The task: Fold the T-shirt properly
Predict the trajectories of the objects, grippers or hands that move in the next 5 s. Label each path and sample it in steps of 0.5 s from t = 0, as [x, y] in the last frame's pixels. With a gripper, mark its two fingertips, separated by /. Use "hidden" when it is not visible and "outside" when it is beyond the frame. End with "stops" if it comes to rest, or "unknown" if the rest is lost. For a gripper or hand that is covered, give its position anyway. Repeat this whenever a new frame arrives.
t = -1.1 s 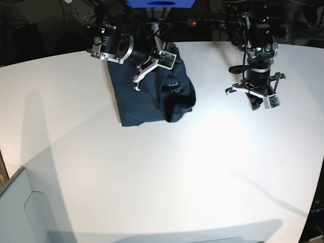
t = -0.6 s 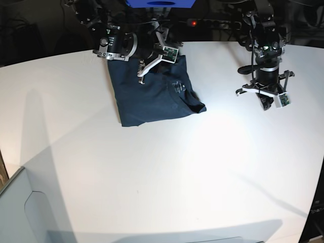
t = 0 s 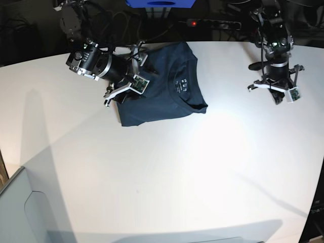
dark blue T-shirt: [154, 86] [151, 86] [151, 86] [151, 86] [150, 87] [141, 96] [133, 99] stops
robot's left gripper: [285, 103]/[285, 103] [264, 101]/[264, 101] [228, 86]/[212, 94] [202, 81]/[186, 88] [186, 88]/[184, 89] [179, 119]/[176, 119] [140, 132]/[139, 130] [127, 137]/[128, 130] [130, 161]/[130, 146] [200, 180]/[194, 166] [258, 132]/[246, 124]
robot's right gripper: [152, 83]/[140, 101] [121, 97]/[107, 109] [117, 93]/[102, 106] [107, 94]/[91, 107] [89, 100]/[72, 111] [77, 101]/[60, 111] [69, 101]/[51, 108] [71, 95]/[53, 102] [74, 96]/[56, 102] [102, 105]/[101, 105] [128, 93]/[127, 93]

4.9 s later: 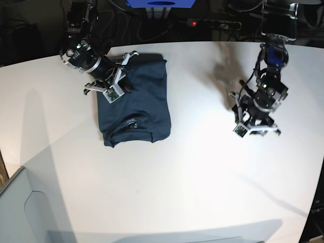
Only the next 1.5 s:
robot's left gripper: [255, 141]/[244, 132] [271, 117]/[259, 111] [278, 67]/[278, 67] [257, 16]/[257, 16]
robot's right gripper: [125, 95]/[125, 95] [124, 93]/[124, 93] [97, 42]/[97, 42] [103, 10]/[102, 10]

